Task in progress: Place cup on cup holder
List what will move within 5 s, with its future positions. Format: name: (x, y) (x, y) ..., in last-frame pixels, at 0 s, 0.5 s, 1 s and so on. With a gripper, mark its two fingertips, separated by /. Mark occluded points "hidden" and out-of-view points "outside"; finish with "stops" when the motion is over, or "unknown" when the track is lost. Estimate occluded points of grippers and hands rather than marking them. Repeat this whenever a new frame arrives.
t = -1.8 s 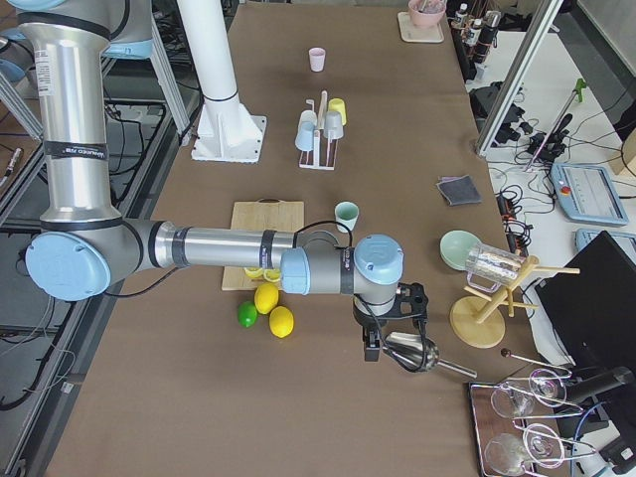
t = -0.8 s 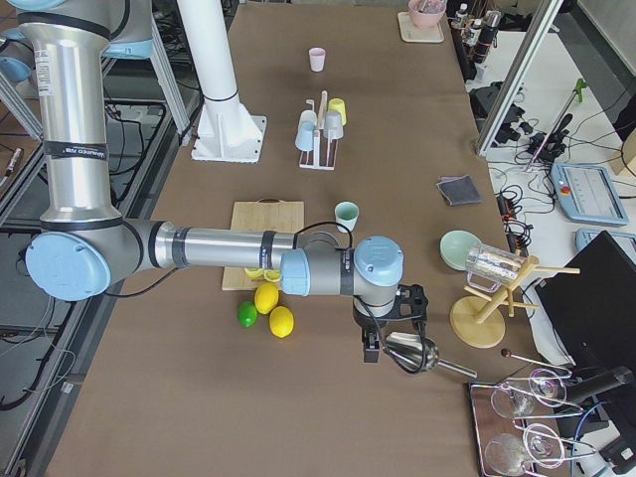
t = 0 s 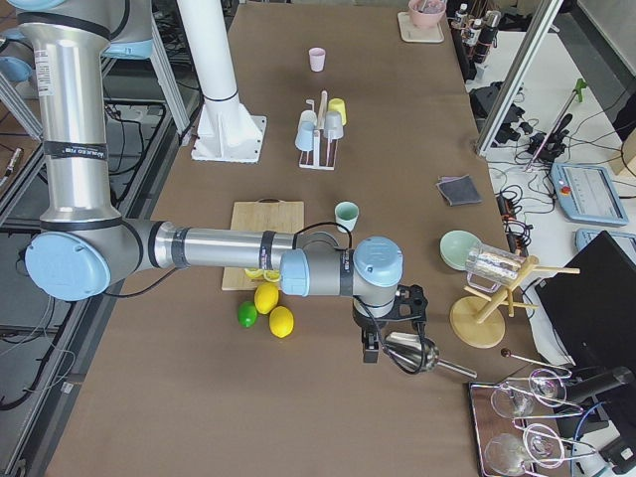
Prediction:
robot's left gripper: outside/(352, 3) (360, 1)/(351, 11) (360, 10)/(348, 21) (351, 24)/(336, 33) (335, 37)/(318, 42) (329, 46)/(311, 48) (328, 53)/(310, 54) (328, 60)/(310, 61) stops
robot's right gripper: (367, 319)/(368, 355) (367, 319)/(368, 355) (367, 319)/(368, 355) (368, 318)/(369, 355) (369, 316)/(371, 352) (370, 312)/(372, 348) (370, 312)/(372, 348) (368, 317)/(368, 353) (367, 318)/(368, 354) (369, 317)/(371, 353) (374, 298)/(379, 332)

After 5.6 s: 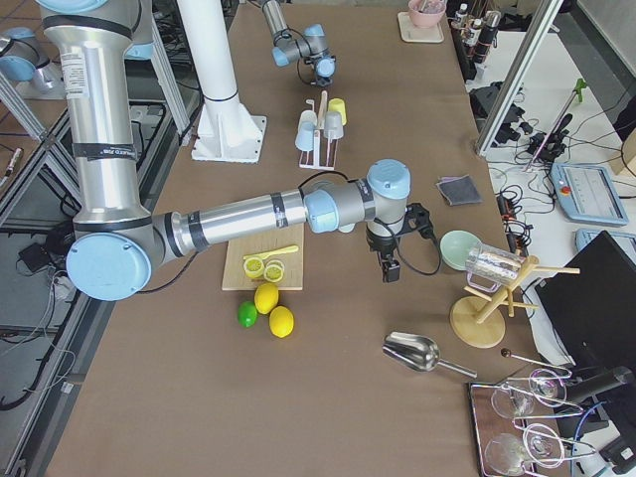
robot's left gripper: (325, 59)/(307, 60) (324, 58)/(307, 59) (324, 57)/(307, 59) (324, 58)/(307, 60) (323, 58)/(308, 60) (322, 59)/(309, 61) (328, 55)/(315, 58) (346, 44)/(332, 48) (363, 38)/(349, 45) (372, 32)/(359, 40) (380, 37)/(368, 47)
robot's right gripper: (375, 248)/(387, 276) (377, 200)/(389, 223) (365, 177)/(378, 194) (356, 184)/(371, 199) (365, 188)/(382, 203) (365, 190)/(385, 204) (358, 196)/(378, 211) (349, 199)/(369, 214) (343, 202)/(362, 217) (336, 206)/(355, 222) (333, 209)/(352, 224)

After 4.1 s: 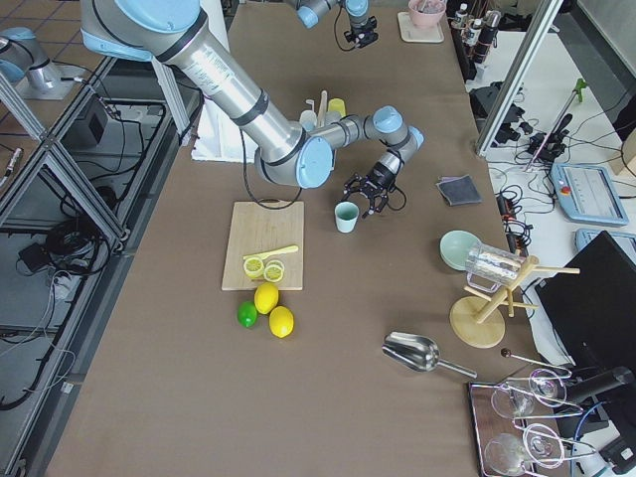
pink cup: hidden hidden hidden (378, 40) (363, 50) (341, 60) (318, 69) (300, 78) (302, 84) (304, 89) (306, 93)
mint green cup: (346, 217) (345, 217) (344, 217) (343, 216) (342, 216) (342, 211) (343, 205) (345, 199) (355, 189) (364, 178) (370, 173)
robot's left gripper: (365, 37)/(352, 44) (373, 32)/(360, 41) (382, 38)/(370, 48) (390, 40)/(378, 52) (371, 56)/(357, 67) (332, 67)/(316, 74) (312, 73)/(294, 75) (309, 87)/(290, 88) (310, 93)/(292, 95) (313, 95)/(295, 98) (315, 99)/(297, 102)
robot's right gripper: (342, 203)/(361, 218) (336, 207)/(354, 222) (333, 209)/(351, 224) (331, 209)/(349, 224) (330, 210)/(348, 224) (332, 212)/(347, 223) (330, 210)/(348, 219) (334, 197)/(352, 204) (343, 189)/(360, 196) (358, 177)/(376, 185) (367, 148)/(385, 156)

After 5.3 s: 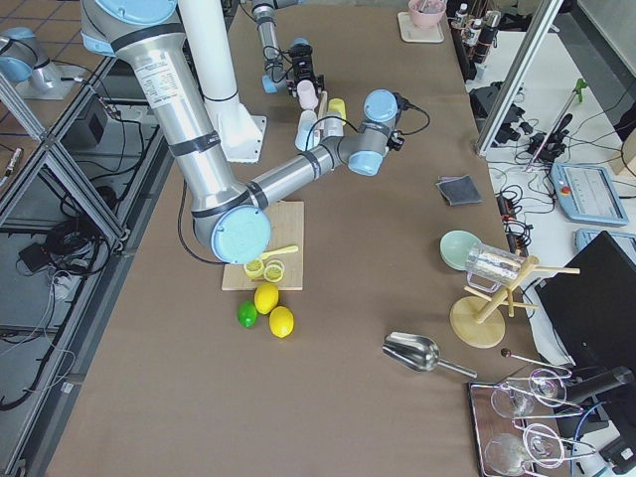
pink cup: (307, 94) (308, 96) (309, 97) (309, 100) (308, 105) (308, 109) stops
mint green cup: hidden hidden hidden hidden hidden (341, 105) (339, 109) (338, 113) (337, 116) (337, 118) (335, 129)
robot's left gripper: (316, 100)/(298, 103) (317, 102)/(300, 105) (318, 103)/(300, 106) (318, 103)/(299, 106) (320, 101)/(297, 105) (321, 99)/(298, 103) (329, 87)/(305, 93) (340, 81)/(318, 87) (357, 78)/(338, 86) (361, 73)/(345, 82) (366, 52)/(352, 64)
robot's right gripper: (373, 140)/(390, 148) (379, 147)/(397, 154) (373, 147)/(391, 154) (368, 126)/(386, 132) (346, 106)/(363, 112) (334, 106)/(351, 113) (330, 110)/(346, 117) (329, 114)/(345, 121) (329, 116)/(345, 122) stops

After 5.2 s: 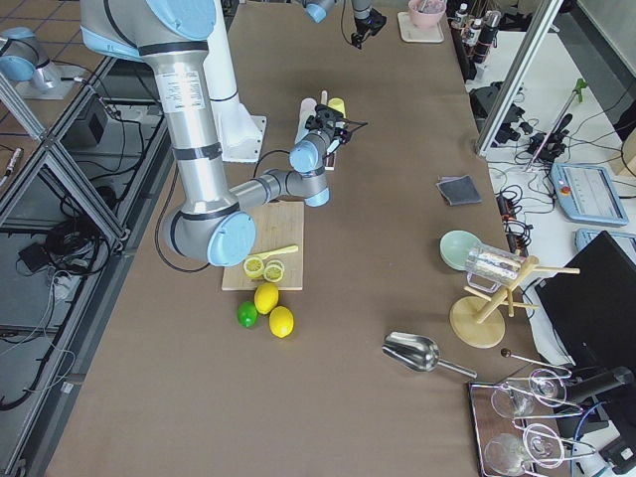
robot's left gripper: (369, 38)/(357, 51) (364, 9)/(359, 22) outside outside outside outside outside outside outside stops
robot's right gripper: (323, 118)/(346, 127) (318, 137)/(342, 147) (323, 172)/(345, 190) (338, 211)/(353, 237) (344, 272)/(350, 303) (326, 307)/(321, 341) (322, 310)/(315, 344) (327, 304)/(321, 339) stops

